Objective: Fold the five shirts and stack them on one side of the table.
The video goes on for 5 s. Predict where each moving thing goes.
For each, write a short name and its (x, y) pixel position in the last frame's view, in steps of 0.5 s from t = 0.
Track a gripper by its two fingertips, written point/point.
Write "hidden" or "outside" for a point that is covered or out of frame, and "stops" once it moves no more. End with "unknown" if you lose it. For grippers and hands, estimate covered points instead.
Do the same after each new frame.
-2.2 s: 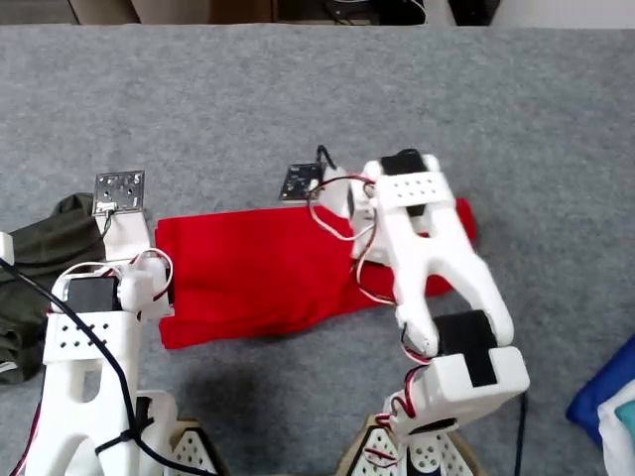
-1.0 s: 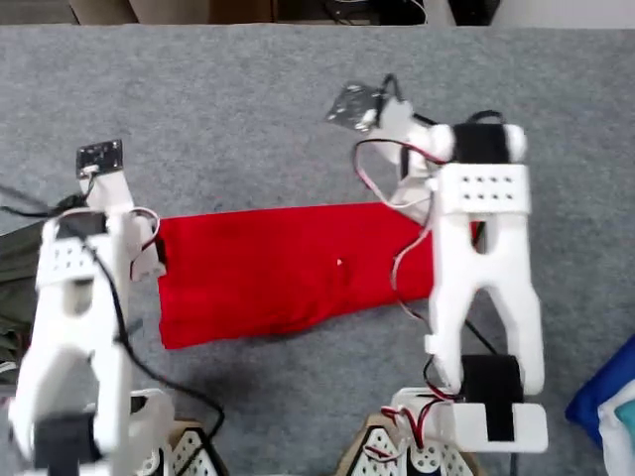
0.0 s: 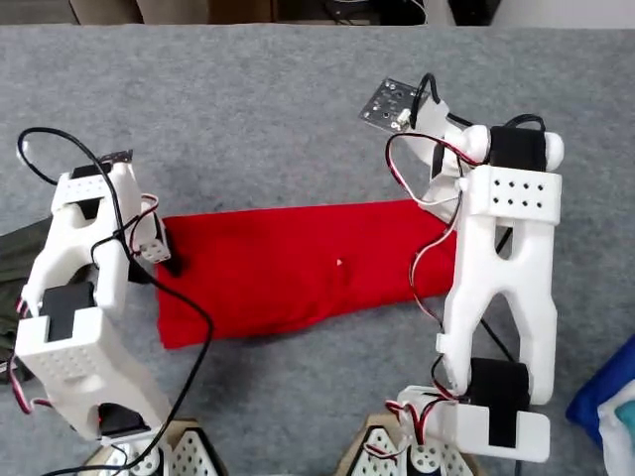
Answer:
red shirt: (303, 266) (287, 268) (294, 265) (322, 258) (353, 256) (365, 254) (371, 255) stops
left gripper: (152, 273)/(179, 269) (145, 262)/(158, 260) (180, 235)/(188, 235) (259, 209)/(267, 209) (343, 211)/(351, 212) (382, 215)/(390, 215) (407, 220)/(420, 220) (400, 213)/(421, 212) (339, 219)/(363, 217) (250, 238)/(272, 236) (195, 251)/(216, 248)
right gripper: (456, 206)/(449, 215) (458, 206)/(450, 214) (487, 193)/(478, 201) (535, 184)/(524, 189) (590, 189)/(579, 193) (599, 194)/(588, 198) (602, 195)/(591, 199) (596, 195)/(585, 199) (533, 198)/(523, 203) (436, 203)/(427, 210) (375, 210)/(367, 218)

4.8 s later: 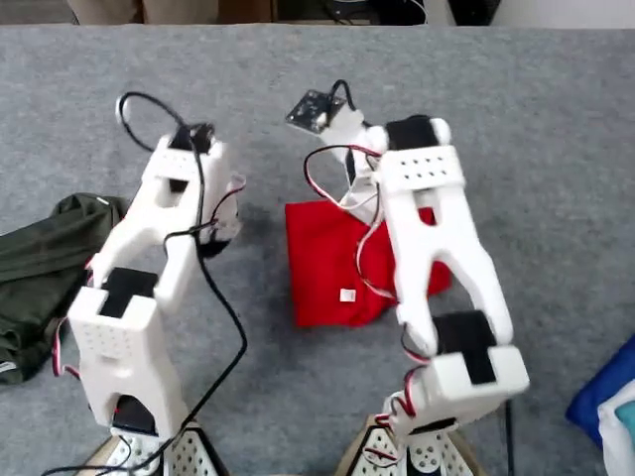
right gripper: (377, 206)/(369, 214) (371, 216)/(364, 224) (365, 226)/(358, 234) (372, 237)/(365, 245) (383, 244)/(376, 252) (416, 259)/(409, 267) (404, 252)/(397, 260) (367, 230)/(360, 238) (361, 240)/(354, 248) (386, 248)/(379, 255) (432, 256)/(425, 263)

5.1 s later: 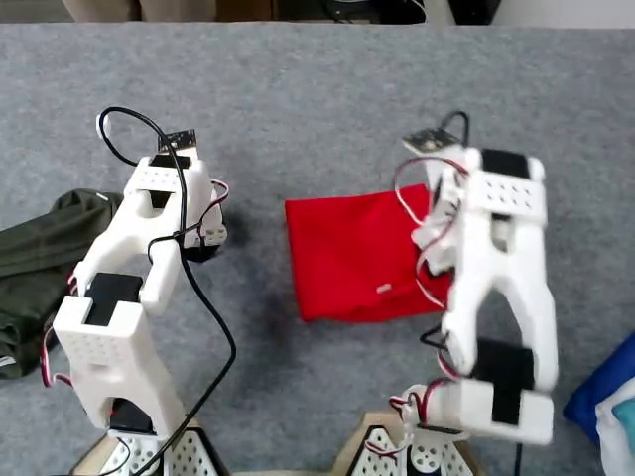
red shirt: (371, 257) (372, 258) (370, 259) (370, 259) (370, 259) (370, 257) (369, 255) (367, 250) (362, 245) (436, 268) (529, 297)
right gripper: (442, 258)/(435, 265) (472, 289)/(457, 294) (485, 297)/(459, 297) (475, 297)/(444, 284) (452, 280)/(423, 255) (447, 272)/(416, 249) (441, 263)/(410, 243) (436, 258)/(416, 244) (431, 252)/(421, 245) (498, 275)/(490, 269) (583, 305)/(576, 299)

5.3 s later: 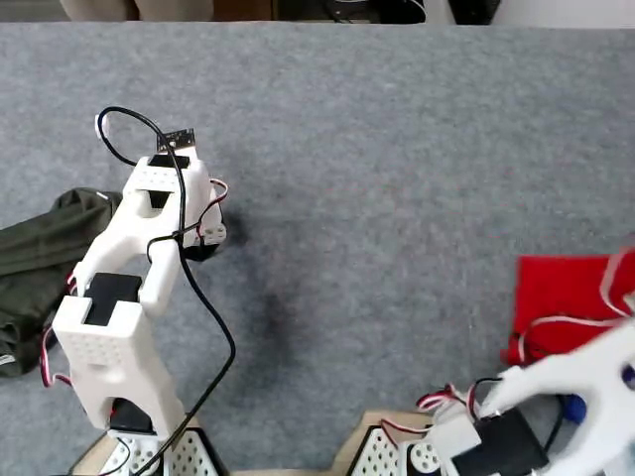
red shirt: (585, 315) (625, 383) (626, 397) stops
dark olive green shirt: (48, 276) (48, 276) (48, 276) (48, 276) (48, 276) (48, 276) (48, 276) (48, 276) (49, 270) (51, 265) (120, 248)
left gripper: (192, 256)/(208, 253) (192, 256)/(208, 253) (192, 256)/(208, 253) (192, 256)/(208, 253) (192, 256)/(208, 253) (192, 256)/(208, 253) (143, 251)/(161, 247) outside outside outside outside
right gripper: (633, 323)/(628, 317) outside outside outside outside outside (531, 253)/(506, 235) (442, 203)/(413, 197) (410, 183)/(382, 178) (378, 163)/(351, 159) (445, 183)/(419, 176)

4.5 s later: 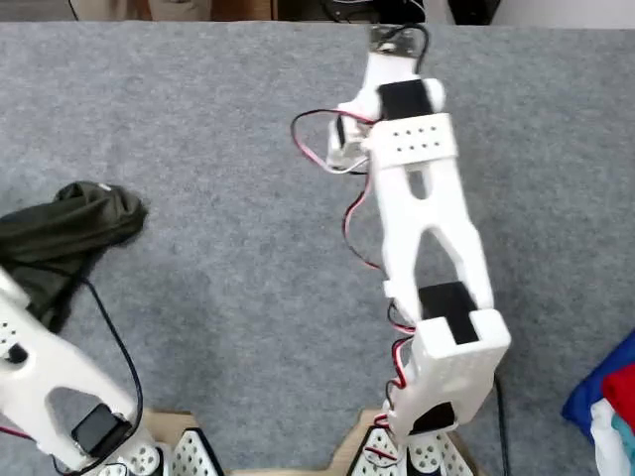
dark olive green shirt: (51, 265) (120, 248) (190, 231) (260, 214) (261, 214) (262, 213) (262, 213) (262, 213) (267, 211) (201, 231) (120, 265)
right gripper: (378, 163)/(351, 159) (445, 183)/(419, 176) (512, 203)/(487, 194) (579, 223)/(556, 211) (423, 224)/(400, 224) (266, 226)/(244, 237) (205, 243)/(182, 259) (169, 264)/(144, 284) (164, 268)/(154, 277) (116, 268)/(109, 275) (121, 190)/(112, 201)

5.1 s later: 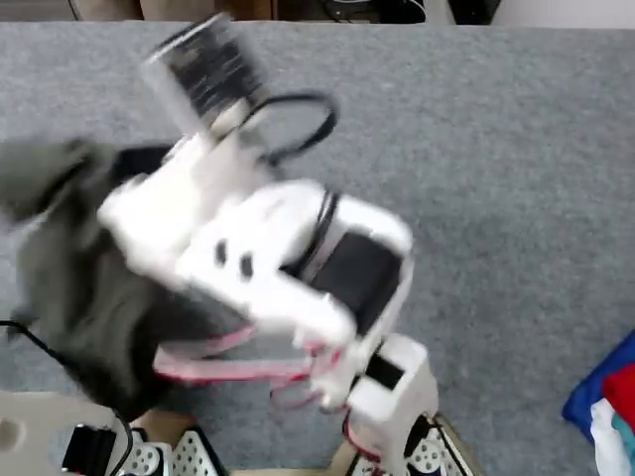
dark olive green shirt: (104, 273) (241, 253) (256, 252) (263, 250) stops
left gripper: outside outside outside (69, 236)/(90, 226) (178, 207)/(202, 204) (184, 213)/(208, 210) (188, 217)/(213, 214) (184, 215)/(212, 211) (180, 215)/(204, 212) (189, 210)/(197, 208) (187, 205)/(195, 203)
right gripper: (125, 171)/(116, 182) (328, 136)/(319, 136) (404, 175)/(395, 175) (430, 181)/(414, 181) (443, 165)/(417, 165) (443, 160)/(417, 160) stops

